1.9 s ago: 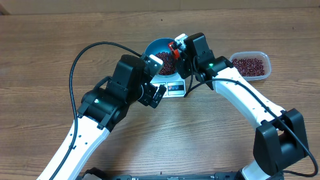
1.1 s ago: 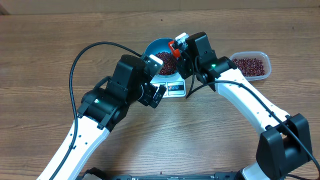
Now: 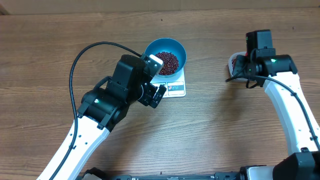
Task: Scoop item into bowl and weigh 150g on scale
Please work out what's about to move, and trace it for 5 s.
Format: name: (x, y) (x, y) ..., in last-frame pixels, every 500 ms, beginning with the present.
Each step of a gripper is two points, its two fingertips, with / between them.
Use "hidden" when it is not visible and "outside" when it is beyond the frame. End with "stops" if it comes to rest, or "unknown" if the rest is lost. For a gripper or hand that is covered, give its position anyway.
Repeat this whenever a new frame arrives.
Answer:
red measuring scoop: (249, 57) hidden hidden hidden hidden (245, 70) stops
robot's right gripper: (242, 69)/(242, 69) (245, 73)/(245, 73) (244, 72)/(244, 72) (243, 71)/(245, 72) (243, 70)/(244, 70) (244, 68)/(246, 68) (245, 66)/(246, 67) (246, 64)/(247, 65) (245, 61)/(246, 62) (244, 62)/(244, 62) (251, 64)/(251, 64)

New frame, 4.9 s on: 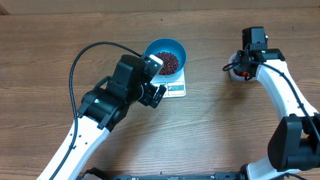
red measuring scoop: (243, 71) hidden (256, 70) (260, 70) (260, 70) (256, 68) (253, 66) (253, 66) (253, 65) (248, 67) (246, 68)
robot's right gripper: (248, 64)/(248, 64) (256, 65)/(256, 65) (256, 67)/(256, 67) (262, 64)/(262, 64) (261, 65)/(261, 65) (256, 67)/(256, 67) (254, 67)/(254, 67) (261, 63)/(261, 63) (255, 67)/(255, 67) (246, 68)/(246, 68) (247, 72)/(248, 72)

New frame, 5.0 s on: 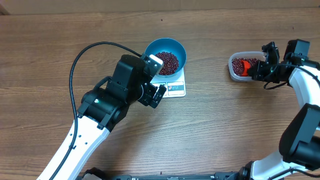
red measuring scoop: (246, 68) (246, 67) (246, 67) (248, 65) (251, 62) (248, 60) (229, 56) (205, 52) (183, 46) (171, 46) (171, 46)
robot's right gripper: (247, 72)/(248, 72) (249, 72)/(249, 72) (250, 73)/(250, 73) (254, 71)/(254, 71) (260, 70)/(260, 70) (259, 68)/(259, 68) (234, 64)/(234, 64) (216, 58)/(216, 58) (193, 51)/(193, 51) (183, 51)/(183, 51) (184, 52)/(184, 52)

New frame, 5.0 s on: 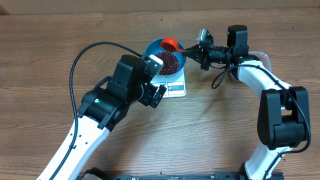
red measuring scoop: (171, 46) (172, 40) (192, 23) (232, 34) hidden hidden hidden hidden hidden hidden (248, 66)
robot's right gripper: (184, 52)/(184, 52) (185, 45)/(185, 45) (198, 31)/(198, 31) (237, 44)/(237, 44) (251, 57)/(251, 57) (256, 67)/(256, 67) (255, 72)/(255, 72) (252, 73)/(252, 73) (248, 75)/(248, 75) stops

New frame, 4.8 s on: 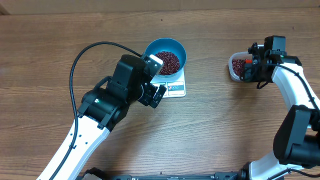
red measuring scoop: (249, 65) (247, 66) (245, 68) (243, 69) (243, 69) (243, 69) (243, 69) (243, 69) (244, 69) (246, 69) (248, 66)
robot's right gripper: (246, 75)/(246, 75) (248, 77)/(248, 77) (247, 76)/(247, 76) (245, 77)/(245, 77) (243, 77)/(243, 77) (244, 76)/(244, 76) (243, 76)/(243, 76) (241, 78)/(241, 78) (251, 80)/(251, 80) (250, 77)/(250, 77) (252, 75)/(252, 75)

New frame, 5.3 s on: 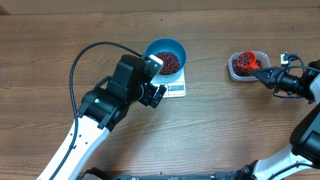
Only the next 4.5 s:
red measuring scoop: (249, 62) (239, 57) (222, 53) (202, 49) (182, 44) (175, 39) (177, 40) (176, 40) (175, 38) (175, 37)
robot's right gripper: (252, 72)/(252, 72) (249, 68)/(249, 68) (226, 65)/(226, 65) (210, 60)/(210, 60) (190, 55)/(190, 55) (184, 50)/(184, 50) (187, 50)/(187, 50) (187, 50)/(187, 50) (187, 48)/(187, 48) (187, 45)/(187, 45)

